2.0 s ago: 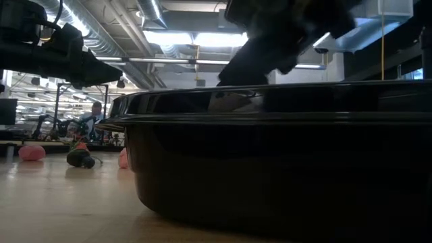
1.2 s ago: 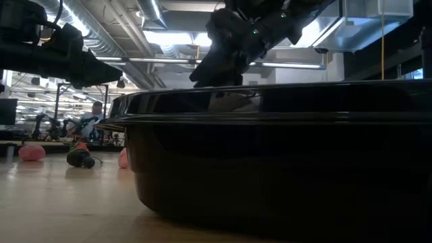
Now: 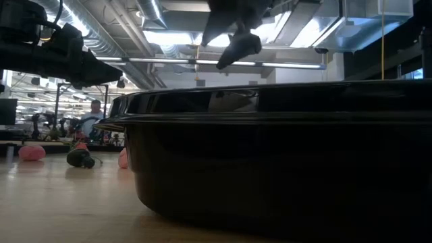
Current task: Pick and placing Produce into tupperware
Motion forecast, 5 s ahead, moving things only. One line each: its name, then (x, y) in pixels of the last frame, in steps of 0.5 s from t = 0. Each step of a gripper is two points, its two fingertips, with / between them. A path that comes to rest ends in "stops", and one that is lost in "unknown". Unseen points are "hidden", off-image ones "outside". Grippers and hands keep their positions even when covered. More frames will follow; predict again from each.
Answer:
robot's right gripper: (203, 45)/(218, 69) (192, 86)/(220, 111) (153, 50)/(180, 88) (154, 56)/(181, 92) (172, 108)/(209, 132) (184, 97)/(215, 110) (170, 124)/(204, 126) (137, 104)/(193, 126) (158, 123)/(217, 136) (160, 130)/(221, 143) (158, 155)/(221, 166)

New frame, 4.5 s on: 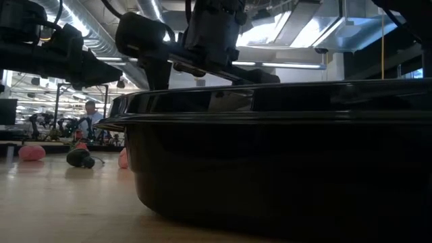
robot's right gripper: (160, 130)/(221, 143) (158, 155)/(221, 166) (160, 157)/(222, 167) (161, 157)/(215, 162) (156, 155)/(214, 163) (148, 165)/(209, 176) (150, 170)/(208, 179) (140, 167)/(191, 175) (145, 168)/(186, 172) (151, 168)/(182, 172) (144, 136)/(173, 141)

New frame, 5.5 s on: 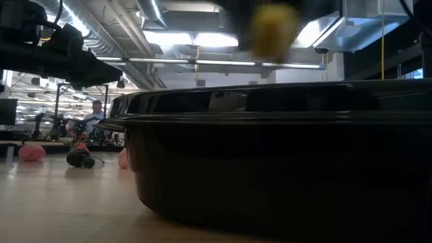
robot's right gripper: (247, 52)/(281, 68) outside outside (268, 32)/(278, 49) (206, 74)/(210, 78) (186, 69)/(189, 78) (198, 90)/(198, 99) (201, 122)/(203, 128) (206, 136)/(210, 138) (204, 140)/(209, 141) (206, 149)/(211, 148)

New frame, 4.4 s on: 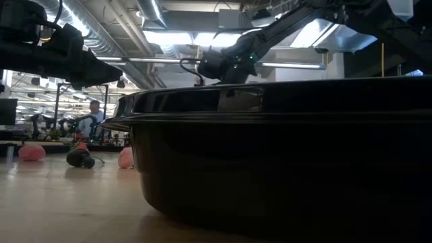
robot's right gripper: (202, 137)/(207, 137) (206, 149)/(211, 148) (207, 150)/(210, 148) (206, 149)/(210, 148) (204, 148)/(209, 147) (203, 148)/(209, 147) (201, 147)/(207, 146) (200, 146)/(208, 146) (203, 148)/(214, 149) stops

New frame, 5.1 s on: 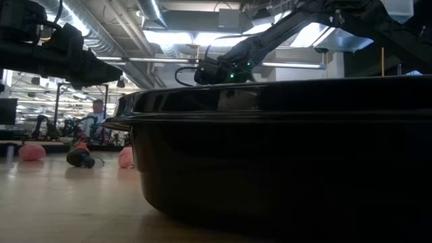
robot's left gripper: (119, 78)/(122, 74) (120, 78)/(122, 74) (120, 78)/(122, 73) (120, 68)/(122, 63) (122, 54)/(120, 44) (127, 54)/(125, 38) (166, 61)/(171, 54) (181, 113)/(184, 114) (179, 129)/(186, 129) (179, 132)/(187, 133) (180, 132)/(188, 133)
robot's right gripper: (205, 148)/(212, 148) (209, 149)/(211, 149) (210, 150)/(212, 150) (207, 96)/(209, 99) (245, 48)/(247, 51) (257, 50)/(258, 54) (256, 51)/(258, 54) (258, 57)/(259, 60) (259, 61)/(261, 64) stops

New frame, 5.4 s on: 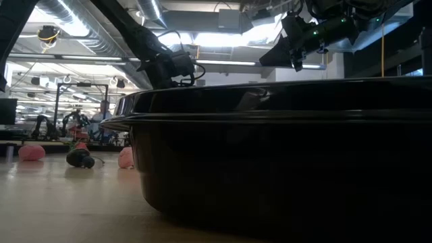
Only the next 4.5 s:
robot's left gripper: (180, 132)/(188, 132) (179, 133)/(185, 134) (169, 138)/(170, 139) (167, 140)/(166, 141) (164, 146)/(161, 149) (164, 152)/(160, 156) (165, 156)/(161, 159) stops

